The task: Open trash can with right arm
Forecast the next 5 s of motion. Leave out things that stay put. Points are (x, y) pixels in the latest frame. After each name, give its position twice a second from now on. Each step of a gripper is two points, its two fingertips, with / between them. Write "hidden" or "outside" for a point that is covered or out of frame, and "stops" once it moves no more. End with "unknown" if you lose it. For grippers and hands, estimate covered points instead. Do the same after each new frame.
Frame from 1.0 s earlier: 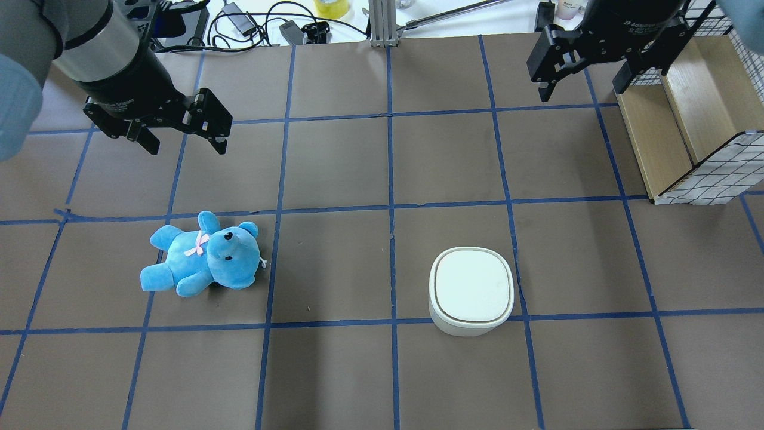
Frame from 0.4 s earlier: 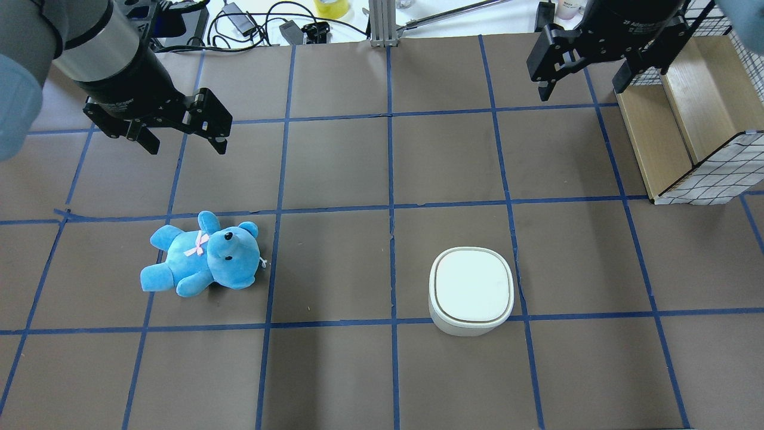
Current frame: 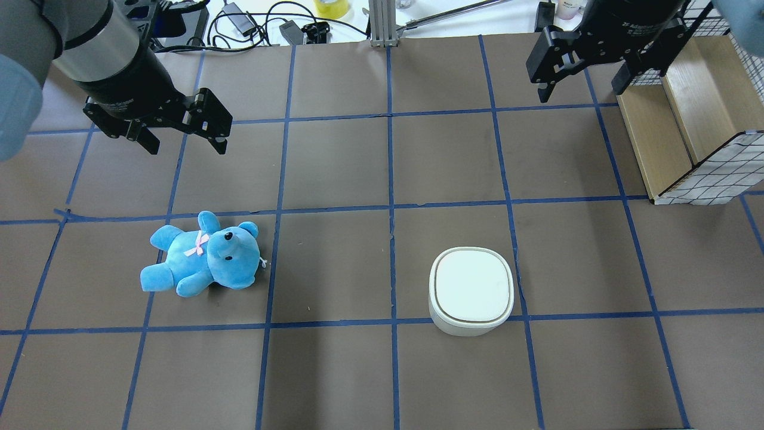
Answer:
robot's right gripper: (545, 97)/(614, 90) (545, 97)/(614, 90) (546, 95)/(615, 88) (547, 94)/(616, 87) (547, 95)/(614, 88) (548, 97)/(608, 91) (557, 113)/(572, 112) (524, 185)/(524, 185) (508, 248)/(508, 248) (485, 273)/(485, 273) (483, 274)/(483, 274)

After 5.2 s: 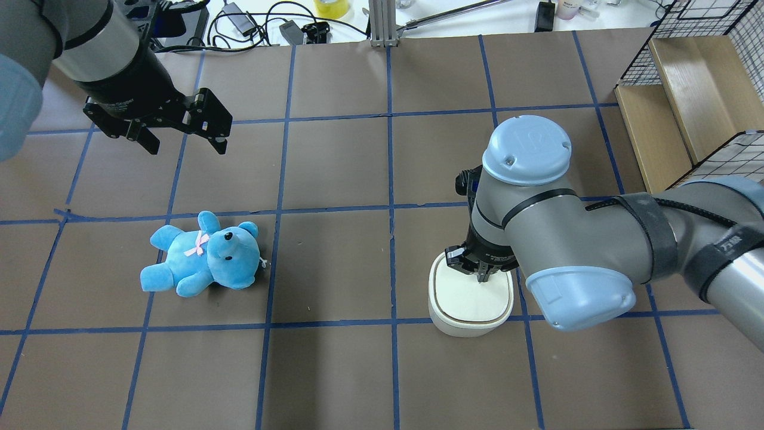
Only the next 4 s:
robot's right gripper: (482, 274)/(487, 274) (486, 275)/(488, 275) (487, 277)/(487, 277) (486, 275)/(486, 275) (491, 249)/(491, 249) (517, 170)/(545, 169) (554, 98)/(623, 94) (550, 61)/(621, 57) (550, 60)/(621, 57)

